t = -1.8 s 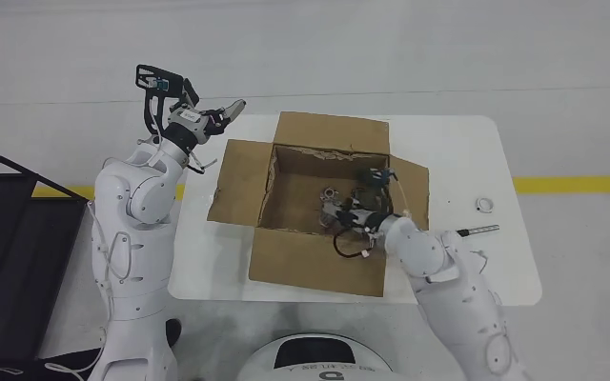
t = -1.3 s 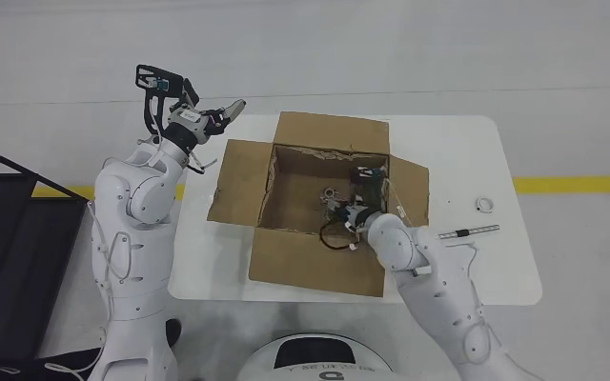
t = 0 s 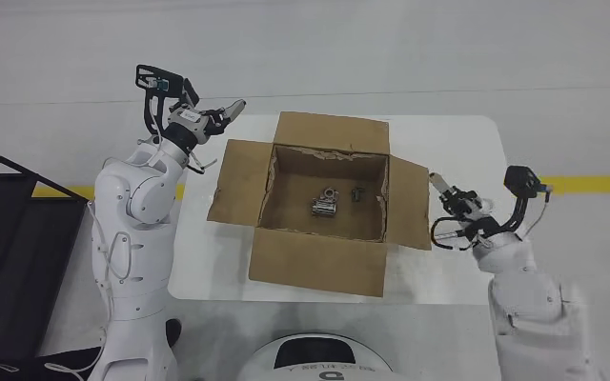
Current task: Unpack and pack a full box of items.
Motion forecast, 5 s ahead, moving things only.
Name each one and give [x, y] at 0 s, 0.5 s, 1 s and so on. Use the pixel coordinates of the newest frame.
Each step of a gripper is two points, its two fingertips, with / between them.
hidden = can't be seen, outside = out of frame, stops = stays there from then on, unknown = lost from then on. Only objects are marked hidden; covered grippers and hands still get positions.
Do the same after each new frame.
large metal ring: [484, 205] [484, 205] hidden hidden hidden [451, 166] [416, 170] [376, 172] hidden [349, 208] [349, 208]
robot's right gripper: [431, 173]/[463, 196] [474, 183]/[517, 217] [488, 193]/[509, 208] [484, 200]/[496, 208] [496, 182]/[496, 183] [443, 170]/[443, 171] [418, 167]/[418, 167] [361, 179]/[362, 179] [344, 191]/[345, 191] [327, 191]/[377, 177] [405, 170]/[465, 178]

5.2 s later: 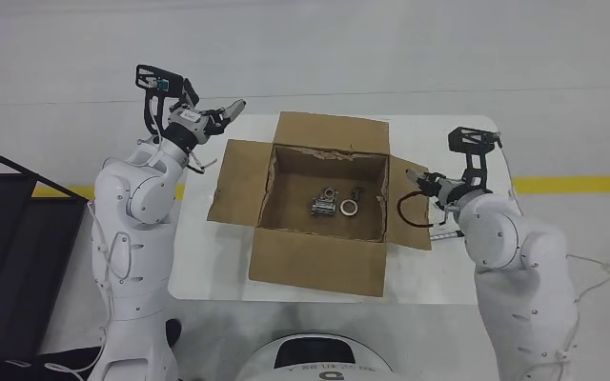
long metal rod: [463, 232] [463, 232] [463, 232] [463, 232] [460, 237] [457, 239] [454, 238] [453, 239] [452, 239] [451, 229] [449, 213]
robot's right gripper: [404, 170]/[464, 178] [459, 210]/[508, 243] [449, 227]/[478, 249] [451, 225]/[467, 239] [461, 232]/[464, 236] [467, 232]/[468, 233] [457, 233]/[458, 234] [453, 230]/[465, 242] [450, 231]/[462, 243] [456, 236]/[458, 237] [470, 203]/[471, 204]

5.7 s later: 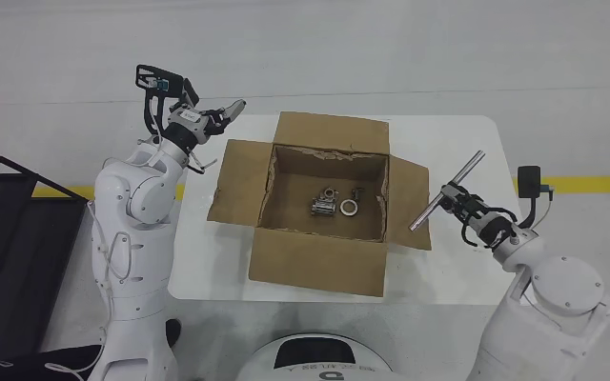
long metal rod: [447, 190] [378, 173] [343, 185] [323, 202] [330, 214] [326, 214] [330, 209] [334, 205] stops
robot's right gripper: [443, 186]/[444, 187] [375, 170]/[376, 170] [339, 188]/[340, 189] [318, 198]/[319, 197] [308, 202]/[346, 193] [320, 187]/[361, 186] [334, 149]/[374, 160] [358, 154]/[399, 167] [380, 151]/[411, 172] [433, 166]/[451, 195] [455, 154]/[431, 184]

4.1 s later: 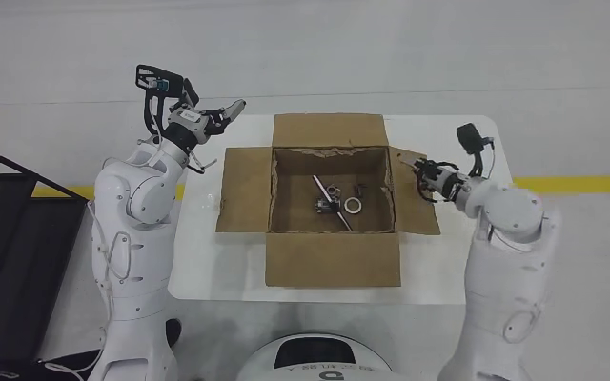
robot's left gripper: [188, 87]/[246, 106] [188, 87]/[246, 106] [188, 87]/[246, 106] [188, 87]/[246, 106] [188, 87]/[246, 106] [161, 121]/[214, 131] [179, 159]/[226, 174] [180, 143]/[224, 149] [169, 117]/[221, 130] [199, 152]/[239, 181] [222, 133]/[258, 171]
robot's right gripper: [398, 153]/[425, 178] [423, 167]/[436, 195] [462, 151]/[431, 181] [454, 145]/[414, 176] [371, 166]/[374, 189] [366, 165]/[377, 186] stops

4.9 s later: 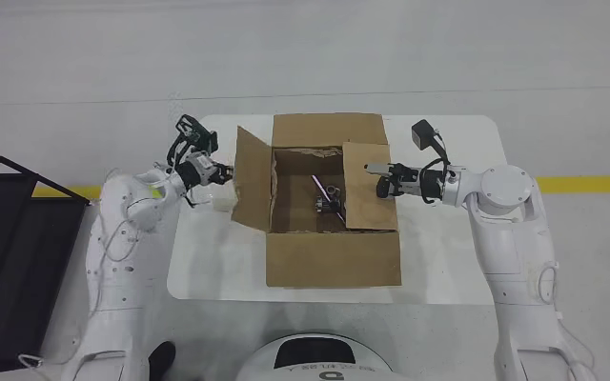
cardboard box: [332, 198] [332, 198] [332, 198] [332, 198] [332, 198] [332, 198] [332, 198] [332, 198] [332, 200] [333, 207] [334, 211]
robot's left gripper: [215, 137]/[252, 171] [248, 129]/[281, 170] [232, 129]/[271, 160] [231, 128]/[271, 157] [250, 140]/[285, 174] [254, 136]/[287, 172] [249, 138]/[282, 173] [250, 140]/[282, 176] [249, 141]/[282, 177] [250, 143]/[282, 181] [263, 159]/[286, 208]
robot's right gripper: [366, 165]/[377, 186] [366, 165]/[377, 186] [366, 165]/[377, 186] [366, 165]/[377, 186] [366, 165]/[377, 186] [379, 148]/[383, 172] [402, 128]/[396, 159] [418, 100]/[414, 137] [399, 90]/[380, 128] [413, 88]/[378, 124] [384, 105]/[367, 142]

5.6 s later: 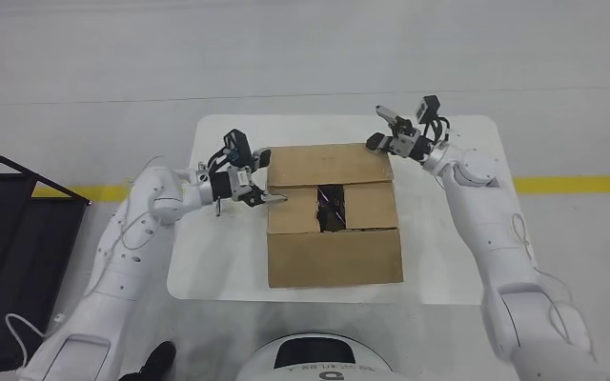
cardboard box: [334, 211] [334, 211] [334, 211] [334, 211] [334, 211] [333, 210] [331, 201] stops
robot's left gripper: [268, 152]/[286, 202] [279, 153]/[295, 197] [281, 152]/[296, 196] [281, 152]/[296, 196] [281, 152]/[296, 196] [281, 152]/[296, 196] [281, 152]/[296, 196] [268, 136]/[287, 179] [234, 149]/[260, 184] [217, 153]/[253, 179] [229, 154]/[265, 182]
robot's right gripper: [378, 106]/[368, 142] [352, 102]/[338, 130] [372, 104]/[347, 134] [422, 148]/[397, 170] [417, 218]/[409, 236] [389, 235]/[400, 253] [400, 203]/[386, 234] [391, 176]/[379, 207] [377, 168]/[372, 194] [365, 164]/[365, 186] [364, 156]/[369, 179]

